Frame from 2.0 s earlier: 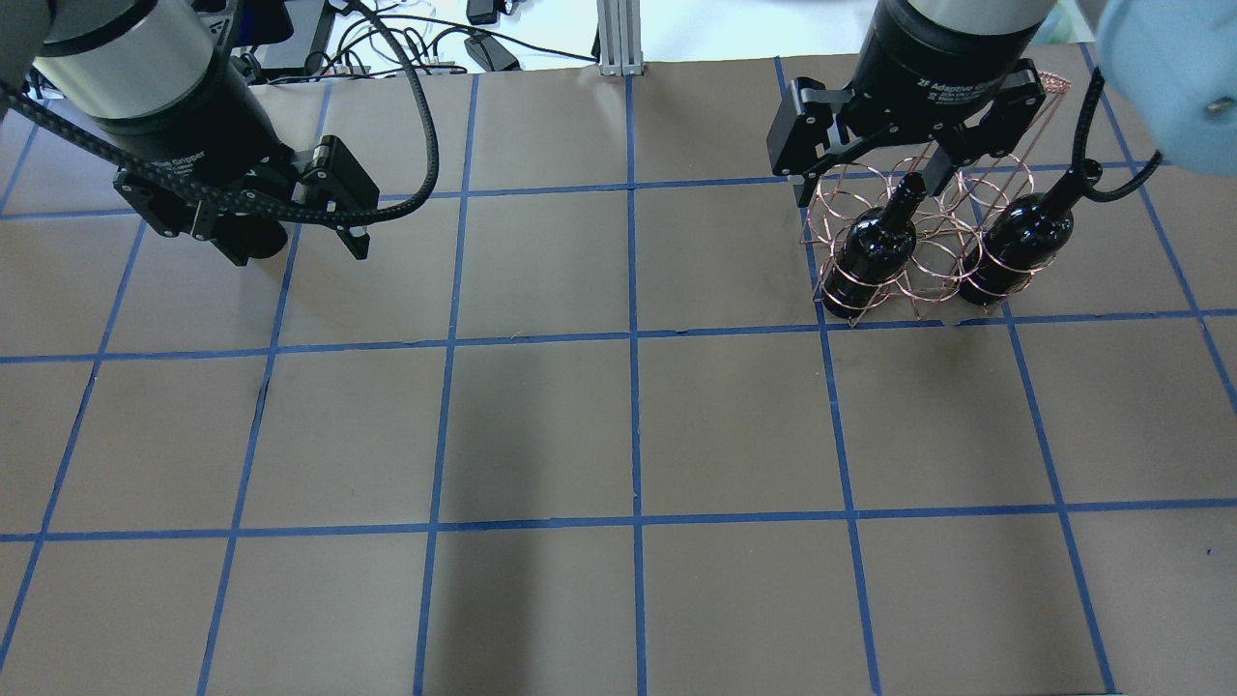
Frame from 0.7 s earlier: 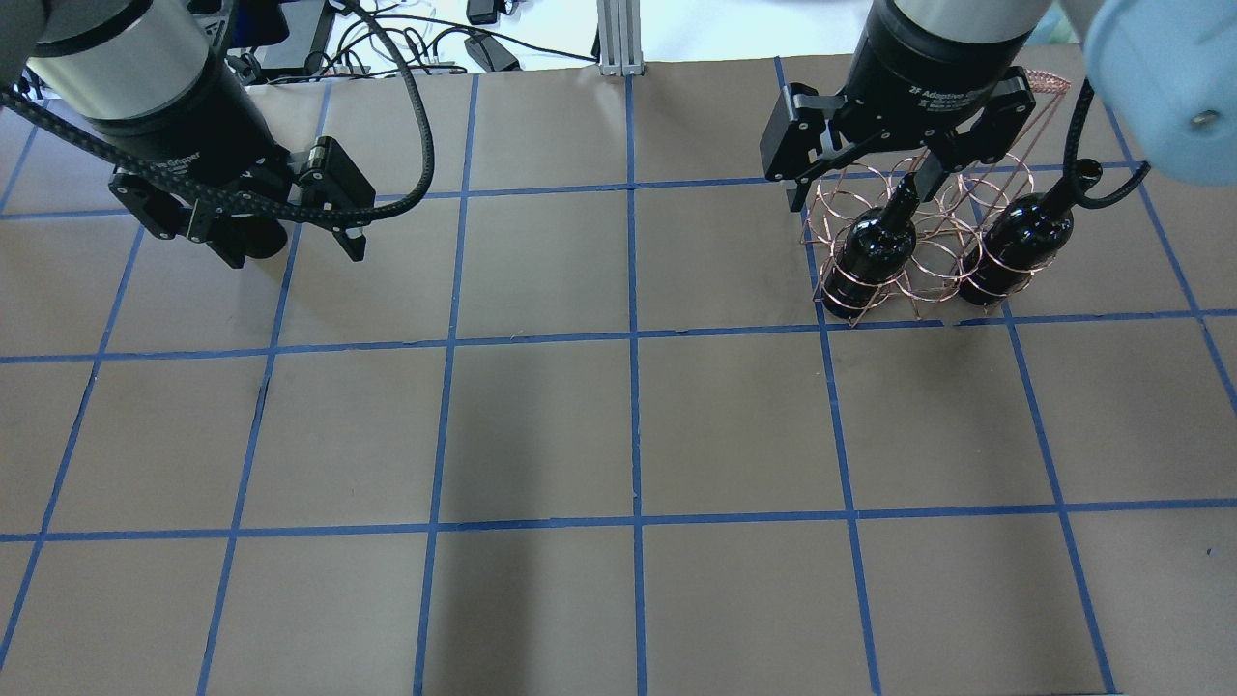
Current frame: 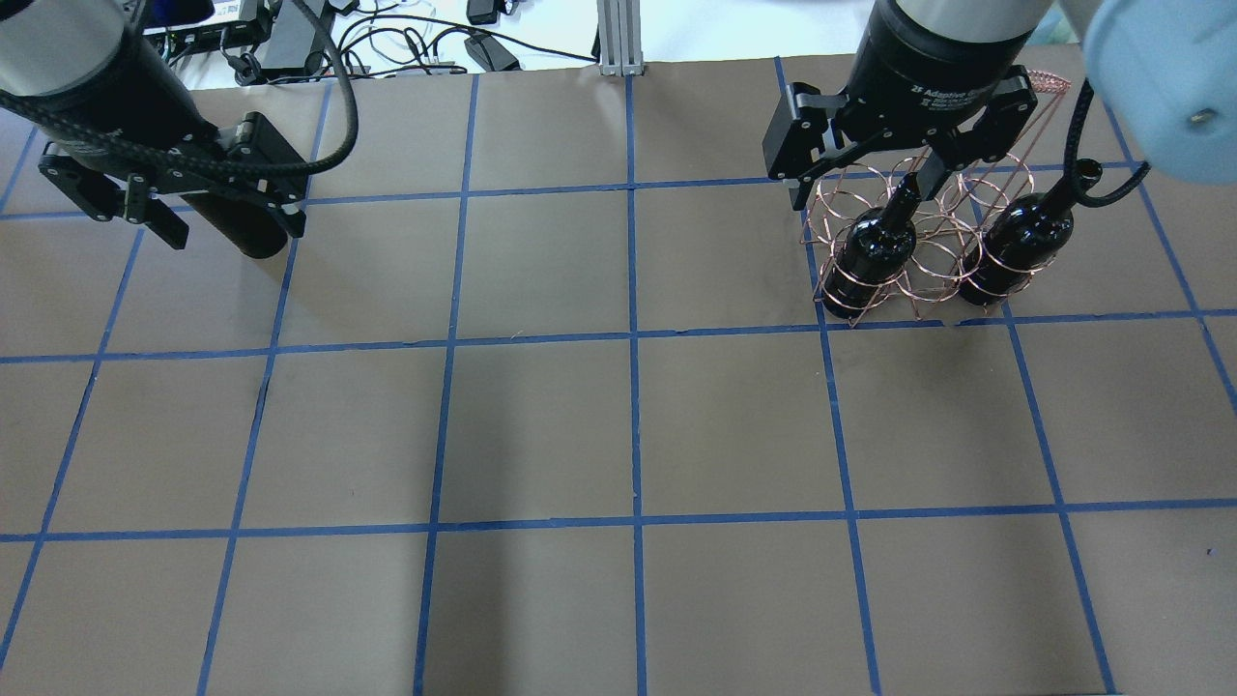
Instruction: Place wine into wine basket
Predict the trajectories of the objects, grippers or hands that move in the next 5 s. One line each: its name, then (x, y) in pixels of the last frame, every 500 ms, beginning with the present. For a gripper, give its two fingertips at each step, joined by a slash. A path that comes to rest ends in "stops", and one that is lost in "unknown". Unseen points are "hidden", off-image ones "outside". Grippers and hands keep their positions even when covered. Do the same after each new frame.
dark wine bottle: (218, 193) (218, 193) (218, 193) (218, 193) (218, 193) (218, 193) (218, 193) (218, 193) (221, 191) (226, 189) (334, 189)
robot's left gripper: (191, 241)/(299, 229) (76, 201)/(181, 181) (57, 156)/(149, 143) (69, 128)/(152, 119) (113, 131)/(184, 123) (134, 142)/(201, 134) (149, 148)/(197, 142) (161, 154)/(195, 150) (168, 154)/(193, 151) (180, 136)/(206, 134) (279, 115)/(308, 111)

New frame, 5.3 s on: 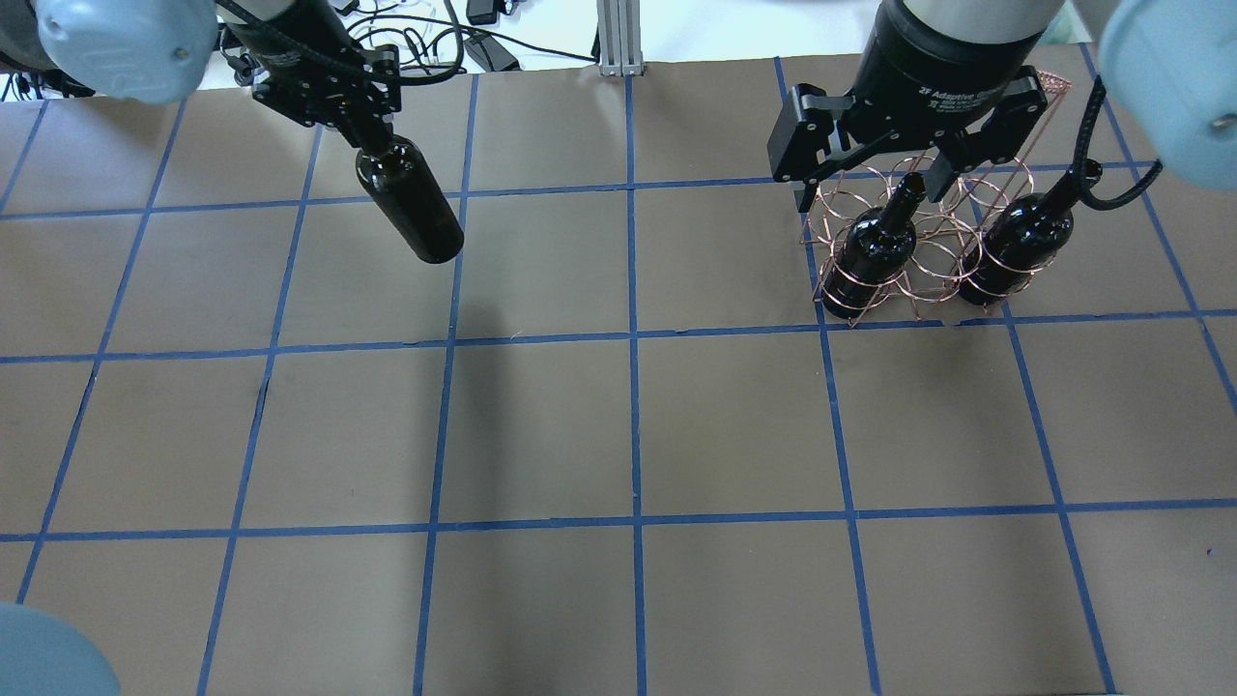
dark wine bottle: (404, 189) (458, 216) (522, 238) (572, 291) (582, 308) (584, 320) (585, 321) stops
robot's left gripper: (358, 141)/(388, 135) (446, 179)/(475, 173) (507, 201)/(536, 195) (545, 247)/(575, 242) (554, 263)/(583, 258) (555, 273)/(585, 269) (557, 274)/(586, 269) (551, 274)/(591, 267) (514, 254)/(600, 234) (388, 177)/(479, 156) (233, 164)/(335, 161)
robot's right gripper: (807, 197)/(927, 188) (808, 198)/(928, 189) (810, 198)/(930, 188) (809, 198)/(929, 188) (809, 199)/(929, 189) (807, 199)/(927, 189) (807, 199)/(927, 189) (805, 196)/(924, 186) (802, 200)/(921, 192) (775, 222)/(884, 223) (613, 180)/(707, 192)

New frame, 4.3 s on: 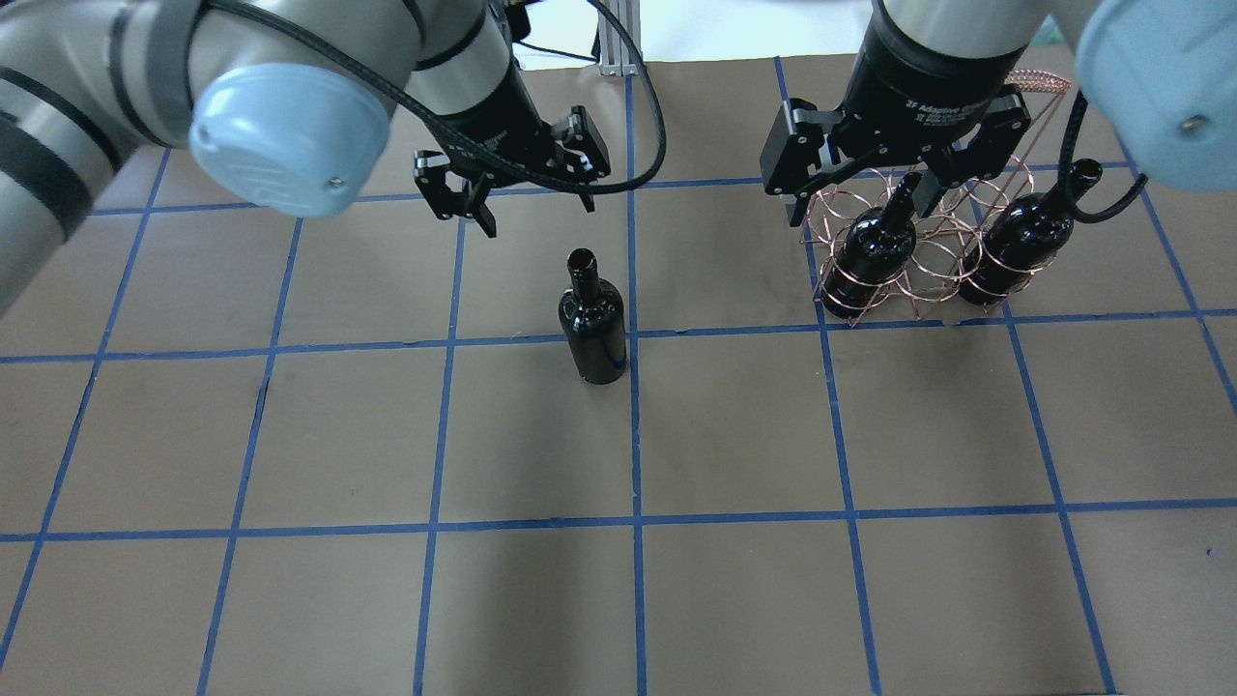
dark wine bottle: (593, 325) (593, 325) (593, 325) (593, 325) (593, 325) (593, 325) (593, 325) (593, 325) (593, 325) (602, 315) (749, 320)
robot's left gripper: (445, 194)/(535, 170) (265, 165)/(364, 160) (209, 166)/(315, 163) (235, 186)/(342, 186) (243, 214)/(351, 216) (243, 221)/(350, 223) (246, 224)/(353, 227) stops
robot's right gripper: (794, 227)/(908, 223) (669, 184)/(768, 193) (548, 205)/(636, 218) (554, 244)/(633, 253) (570, 259)/(617, 264) (583, 265)/(609, 268) (564, 263)/(617, 269) (570, 277)/(617, 282) (576, 278)/(608, 281) (593, 265)/(624, 269) (733, 260)/(771, 259)

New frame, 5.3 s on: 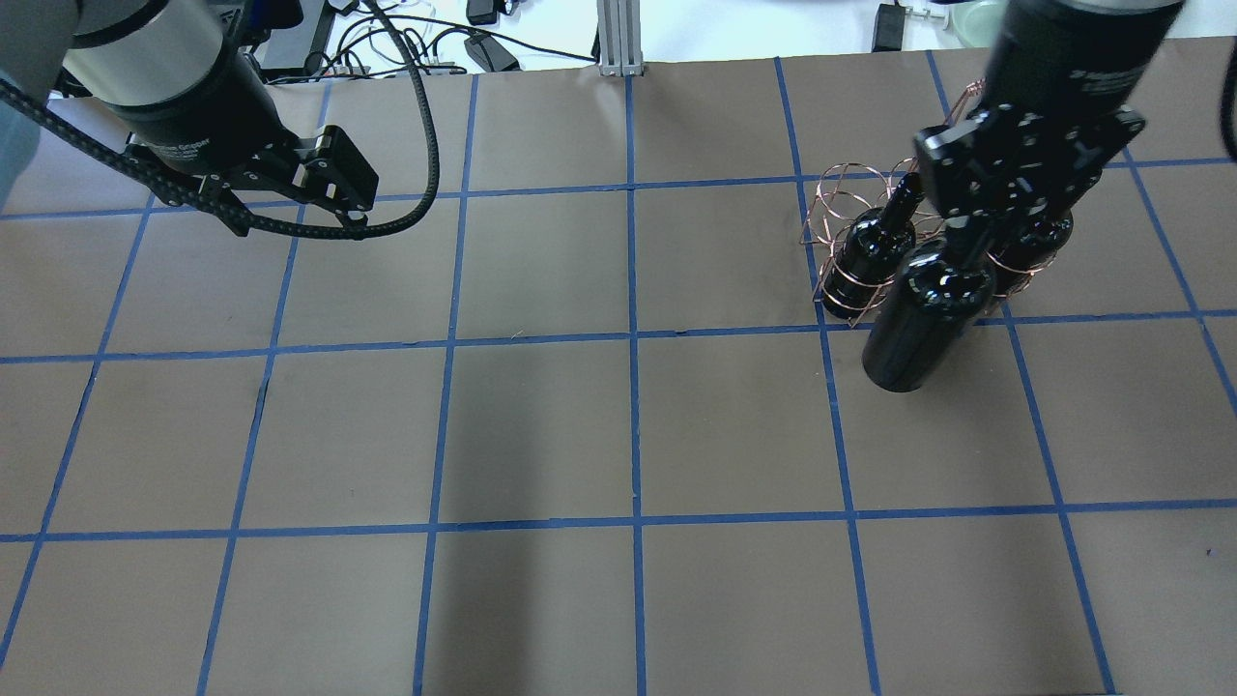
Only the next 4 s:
dark wine bottle: (934, 305) (1001, 271) (999, 192) (982, 204) (971, 211) (952, 238) stops
robot's right gripper: (933, 244)/(973, 237) (1068, 178)/(1107, 169) (1046, 128)/(1081, 119) (1026, 140)/(1059, 131) (1011, 153)/(1042, 144) (993, 160)/(1024, 152) (986, 143)/(1057, 123) (998, 131)/(1115, 105) (883, 162)/(1007, 146)

